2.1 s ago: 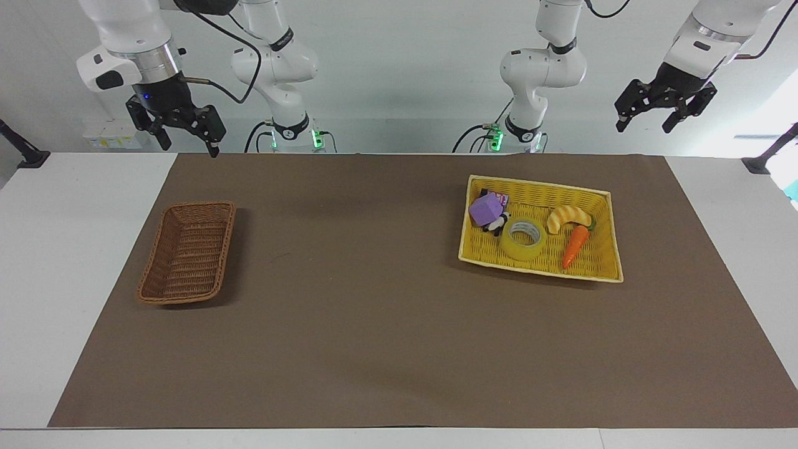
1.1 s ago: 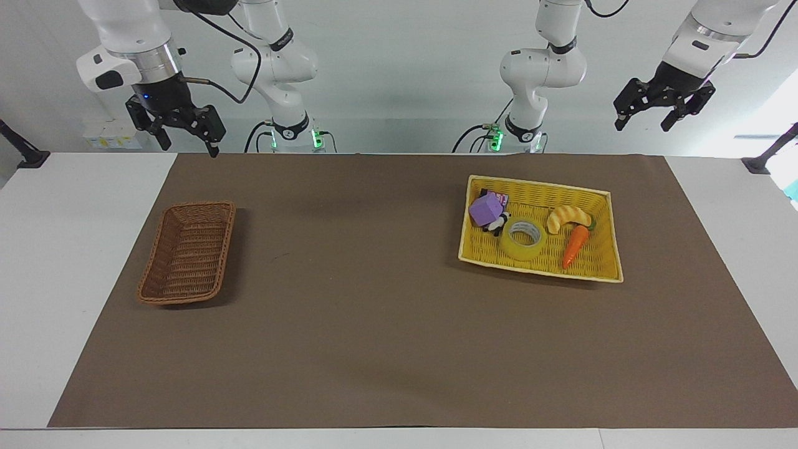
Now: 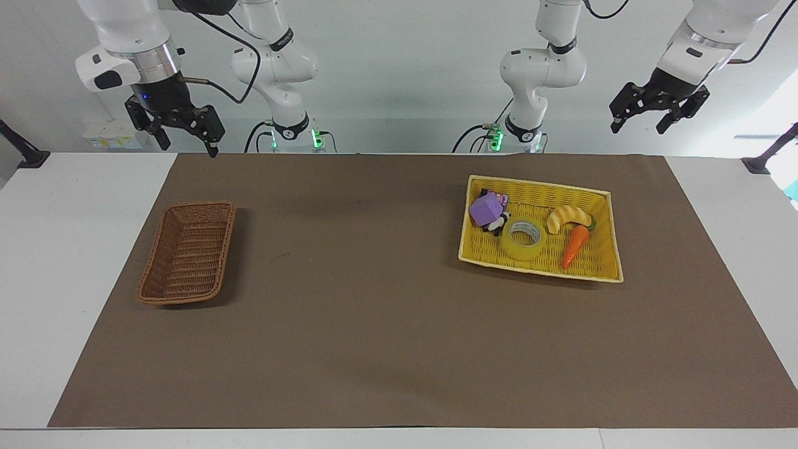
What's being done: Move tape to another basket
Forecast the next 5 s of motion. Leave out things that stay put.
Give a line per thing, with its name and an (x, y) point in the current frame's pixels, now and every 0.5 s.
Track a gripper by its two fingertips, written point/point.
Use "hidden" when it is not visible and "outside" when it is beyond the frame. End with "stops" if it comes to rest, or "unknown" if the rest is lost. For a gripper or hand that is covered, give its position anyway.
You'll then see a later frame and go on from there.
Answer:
yellow tape roll: (524, 238) (524, 238) (524, 238) (524, 238) (524, 238) (524, 237) (529, 232) (541, 219) (535, 192) (480, 174) (416, 168)
robot's left gripper: (617, 130)/(660, 130) (596, 151)/(637, 150) (574, 188)/(611, 186) (554, 211)/(589, 210) (530, 236)/(560, 232) (535, 240)/(542, 239) (541, 233)/(548, 232) (558, 219)/(566, 218) (563, 188)/(572, 187) (496, 174)/(504, 173) (426, 171)/(434, 171)
robot's right gripper: (168, 147)/(213, 154) (175, 148)/(219, 153) (176, 149)/(220, 152) (176, 149)/(220, 151) (176, 148)/(221, 151) (175, 148)/(219, 151) (176, 148)/(221, 151) (180, 149)/(226, 151) (225, 154)/(268, 148) (290, 168)/(328, 156) (335, 181)/(369, 167)

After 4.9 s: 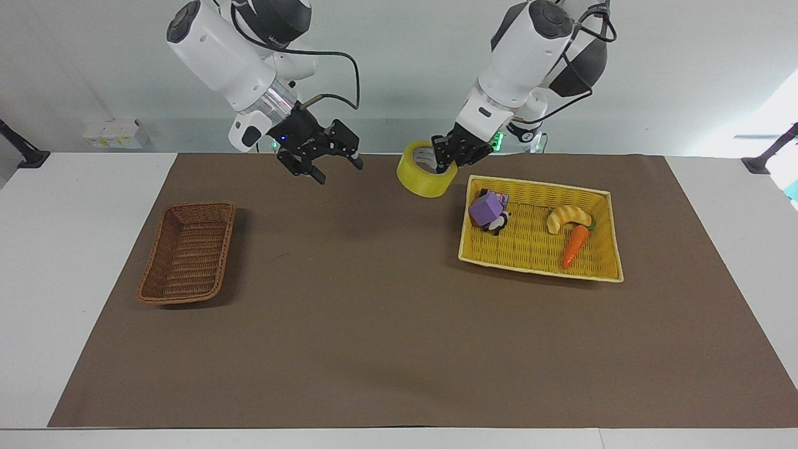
yellow tape roll: (426, 170) (385, 165) (376, 167) (370, 171) (336, 162) (252, 172) (206, 187) (189, 210) (186, 231) (192, 240) (191, 243)
robot's left gripper: (441, 174)/(449, 174) (397, 170)/(405, 171) (384, 171)/(392, 173) (380, 173)/(399, 177) (410, 170)/(441, 173) (495, 198)/(524, 193) (584, 204)/(619, 200) (609, 181)/(651, 180) (610, 162)/(653, 163) (617, 150)/(663, 152) (618, 151)/(664, 153)
robot's right gripper: (325, 180)/(359, 166) (352, 180)/(382, 163) (351, 179)/(379, 160) (362, 175)/(368, 171) (331, 170)/(331, 170) (249, 180)/(249, 180) (188, 198)/(188, 198) (180, 218)/(180, 218) (181, 236)/(181, 236) (188, 245)/(188, 245) (181, 247)/(192, 244)

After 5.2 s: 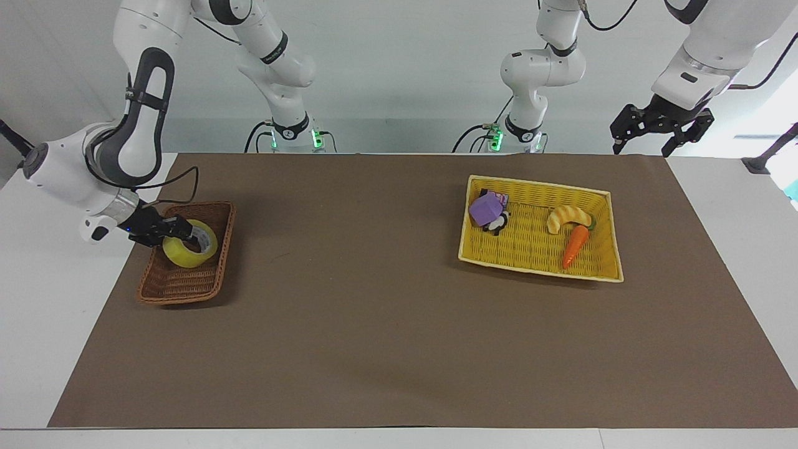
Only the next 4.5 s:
robot's right gripper: (176, 248)/(195, 243) (159, 248)/(188, 240) (149, 250)/(181, 239) (164, 250)/(200, 237) (188, 222)/(228, 212) (223, 189)/(264, 183) (199, 166)/(245, 165) (187, 152)/(230, 155) (176, 150)/(219, 153) (174, 144)/(221, 148)

